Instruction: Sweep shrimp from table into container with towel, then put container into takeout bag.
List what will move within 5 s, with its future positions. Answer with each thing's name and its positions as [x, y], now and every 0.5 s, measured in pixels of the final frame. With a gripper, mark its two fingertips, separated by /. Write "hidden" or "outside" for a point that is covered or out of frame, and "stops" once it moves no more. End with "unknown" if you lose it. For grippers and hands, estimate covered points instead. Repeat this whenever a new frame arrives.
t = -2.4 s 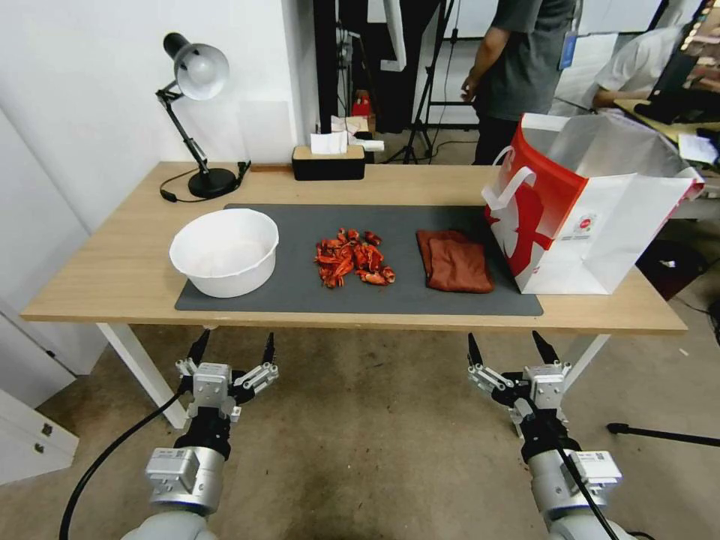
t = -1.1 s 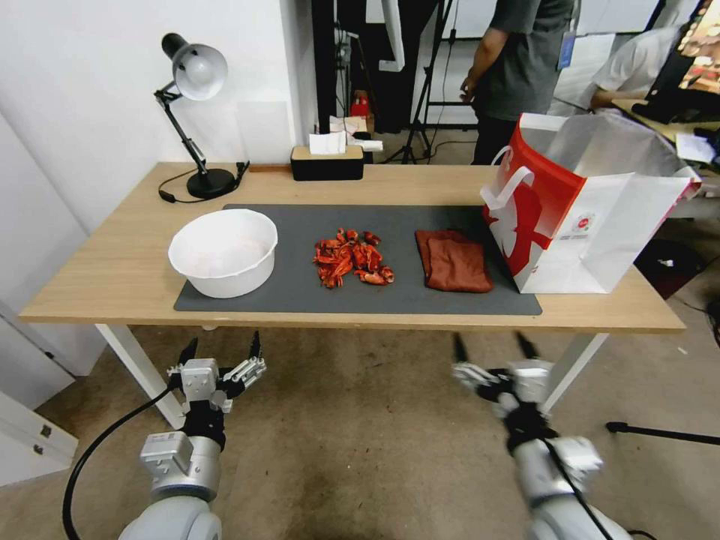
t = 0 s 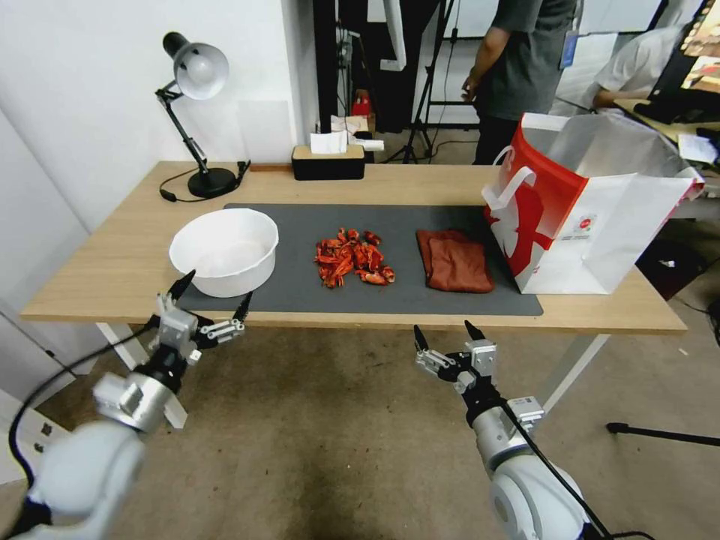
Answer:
white plastic bowl: [225, 252] [225, 252] [225, 252] [225, 252] [225, 252] [225, 252] [225, 251] [229, 247] [235, 240] [247, 264] [266, 337]
robot's left gripper: [195, 274]/[248, 295] [204, 252]/[224, 301] [176, 267]/[180, 320] [188, 256]/[193, 309] [208, 245]/[212, 296] [224, 251]/[220, 300] [227, 271]/[217, 304] [225, 282]/[222, 289] [227, 290]/[227, 290] [222, 292]/[222, 292] [229, 359]/[229, 359]
robot's right gripper: [466, 322]/[417, 327] [463, 330]/[415, 335] [453, 334]/[404, 342] [447, 338]/[399, 346] [450, 340]/[401, 348] [452, 343]/[403, 350] [454, 347]/[406, 354] stops

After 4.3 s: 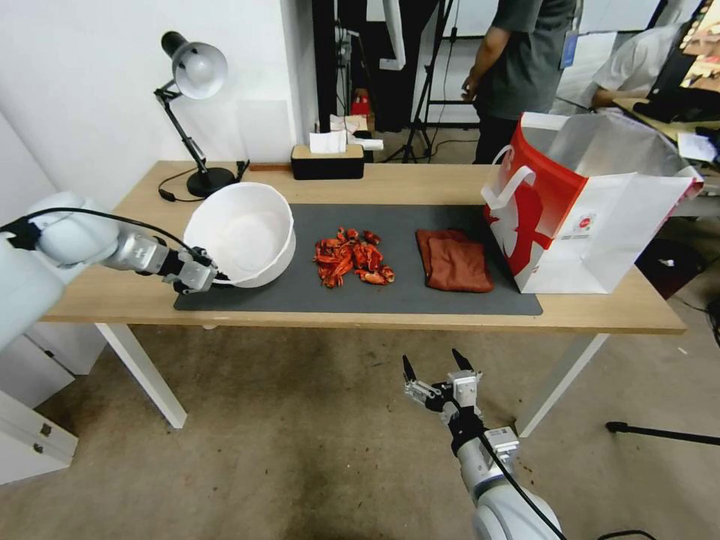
white plastic bowl: [240, 235] [258, 308] [274, 367] [277, 375] [280, 384] [291, 381] [303, 378] [310, 381] [310, 385] stops
robot's left gripper: [230, 285]/[229, 285] [221, 332]/[221, 332] [238, 409]/[238, 409] [243, 448]/[242, 448] [249, 416]/[249, 416] [269, 392]/[269, 392] [271, 399]/[270, 399] [275, 404]/[275, 404] [273, 407]/[273, 407] [270, 412]/[270, 412] [273, 414]/[272, 414]
robot's right gripper: [454, 351]/[406, 357] [452, 351]/[405, 358] [456, 352]/[408, 358] [457, 349]/[409, 355] [459, 346]/[411, 352] [451, 330]/[404, 336] [431, 251]/[388, 254] [471, 234]/[426, 233] [481, 251]/[437, 247] [473, 257]/[439, 253] [456, 261]/[447, 260]

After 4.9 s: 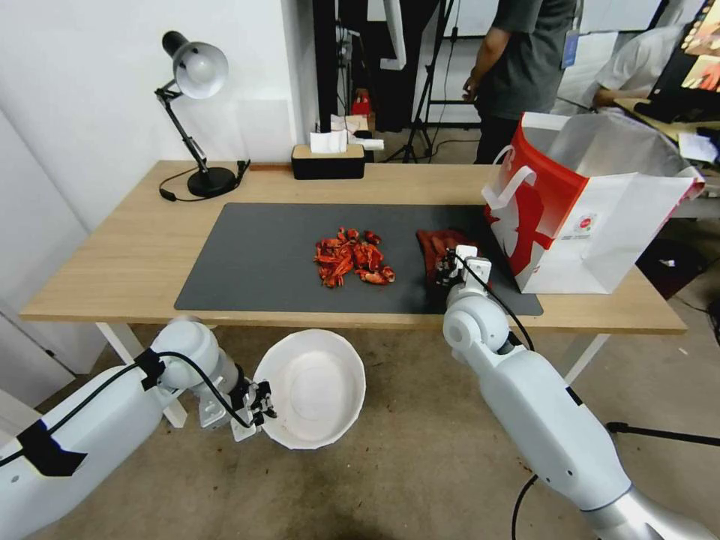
white plastic bowl: [309, 388] [309, 386] [308, 385] [311, 380] [323, 366] [337, 355] [340, 352] [346, 349] [356, 348] [360, 350] [363, 351]
reddish-brown towel: [450, 260] [429, 245] [408, 230] [392, 220] [388, 223] [389, 228] [385, 234] [384, 241] [385, 247] [385, 253] [384, 259]
robot's left gripper: [272, 414]/[272, 414] [273, 414]/[273, 414] [271, 413]/[271, 413] [276, 410]/[276, 410] [288, 393]/[288, 393] [305, 379]/[305, 379] [305, 375]/[304, 375] [306, 367]/[306, 367] [322, 374]/[322, 374] stops
robot's right gripper: [458, 260]/[445, 259] [441, 248]/[440, 247] [421, 203]/[420, 204] [397, 212]/[397, 213] [401, 219]/[400, 220] [405, 225]/[404, 226] [393, 236]/[393, 237] [393, 251]/[392, 252] [395, 257]/[394, 258] [392, 264]/[392, 265] [388, 273]/[388, 274]

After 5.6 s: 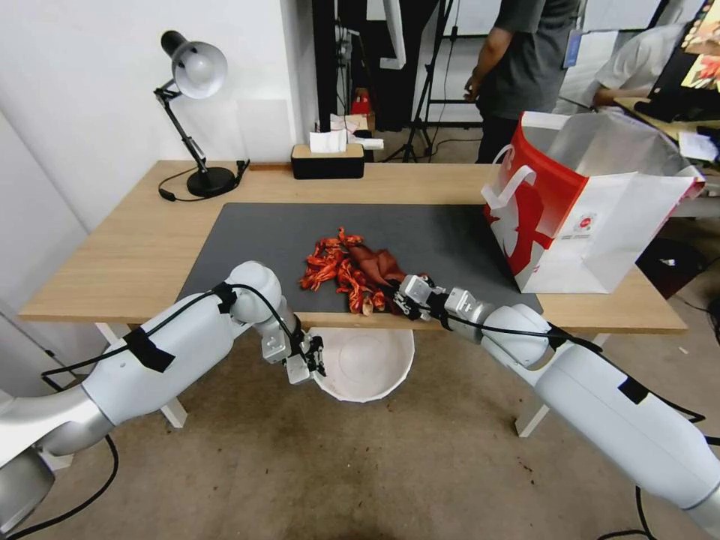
white plastic bowl: [362, 351] [360, 351] [360, 348] [352, 350] [342, 353] [344, 353] [343, 353] [340, 352] stops
reddish-brown towel: [381, 273] [379, 282] [377, 290] [374, 295] [370, 298] [362, 305] [355, 310] [348, 316] [341, 322] [338, 320] [340, 295]
pile of red shrimp: [343, 273] [341, 278] [339, 280] [337, 285] [334, 292] [333, 299] [331, 302] stops
robot's left gripper: [322, 373]/[322, 373] [321, 373]/[321, 373] [321, 370]/[321, 370] [314, 370]/[313, 370] [302, 374]/[301, 374] [305, 375]/[305, 375] [304, 374]/[304, 374] [302, 373]/[302, 373] stops
robot's right gripper: [383, 284]/[382, 285] [381, 292]/[381, 293] [379, 298]/[378, 299] [379, 303]/[378, 304] [374, 306]/[374, 307] [366, 314]/[366, 315] [352, 328]/[351, 330] [346, 331]/[346, 333] [346, 332]/[346, 333] [348, 325]/[347, 326] [353, 297]/[352, 298]

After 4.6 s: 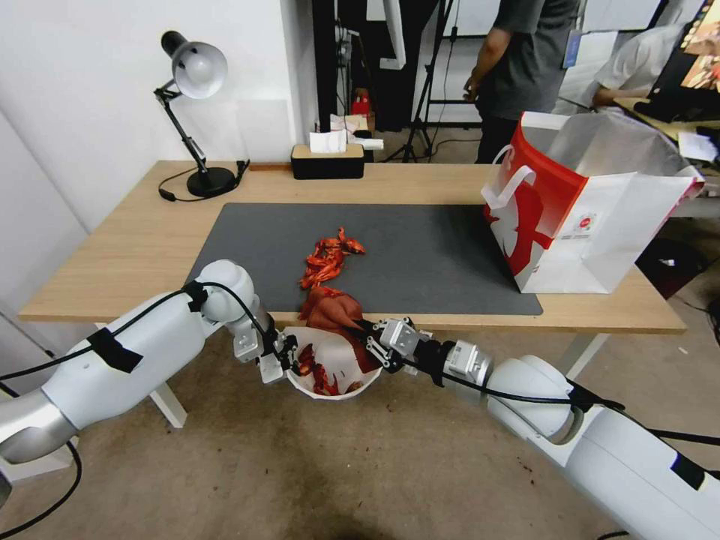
white plastic bowl: [335, 350] [335, 350] [336, 351] [333, 351] [329, 351] [324, 351] [320, 351] stops
reddish-brown towel: [338, 320] [341, 289] [342, 263] [358, 231] [369, 207] [361, 215] [354, 224] [346, 234] [338, 246] [331, 257] [327, 266]
pile of red shrimp: [327, 305] [326, 305] [327, 305] [326, 305] [324, 305] [322, 306] [320, 307] [318, 307] [315, 308] [312, 311] [309, 316]
robot's left gripper: [297, 372]/[297, 372] [297, 373]/[297, 374] [299, 374]/[298, 374] [296, 376]/[296, 376] [292, 374]/[292, 374] [286, 374]/[286, 374] stops
robot's right gripper: [349, 324]/[348, 326] [355, 284]/[354, 285] [358, 265]/[357, 266] [371, 218]/[370, 219] [378, 200]/[377, 200] [382, 208]/[381, 209] [365, 231]/[364, 231] [351, 246]/[350, 247] [346, 256]/[346, 257] [343, 266]/[342, 267] [337, 273]/[336, 274]

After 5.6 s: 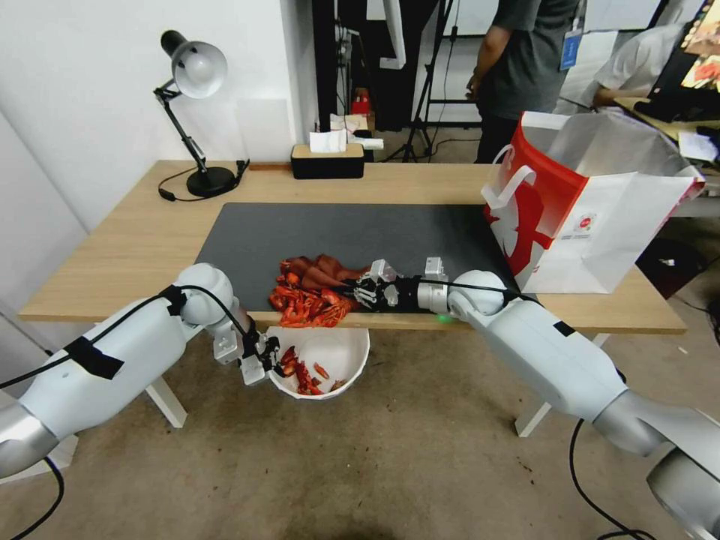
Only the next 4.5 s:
white plastic bowl: [316, 349] [317, 348] [317, 348] [316, 348] [307, 348] [300, 348] [297, 348] [293, 348] stops
reddish-brown towel: [322, 278] [323, 283] [324, 288] [322, 290] [315, 296] [314, 298] [309, 304] [300, 313] [291, 318] [286, 322]
pile of red shrimp: [306, 322] [306, 333] [305, 341] [303, 344] [295, 353] [290, 354] [286, 357] [284, 362] stops
robot's left gripper: [281, 374]/[281, 374] [281, 373]/[281, 374] [281, 372]/[280, 372] [280, 372]/[279, 372] [270, 372]/[270, 372] [264, 372]/[264, 372] [260, 373]/[260, 373] stops
robot's right gripper: [336, 286]/[335, 287] [336, 292]/[336, 293] [336, 296]/[335, 297] [332, 299]/[332, 300] [325, 303]/[325, 304] [322, 304]/[322, 306] [320, 310]/[320, 311] [311, 319]/[310, 320] [303, 323]/[302, 324] [301, 322]/[301, 323]

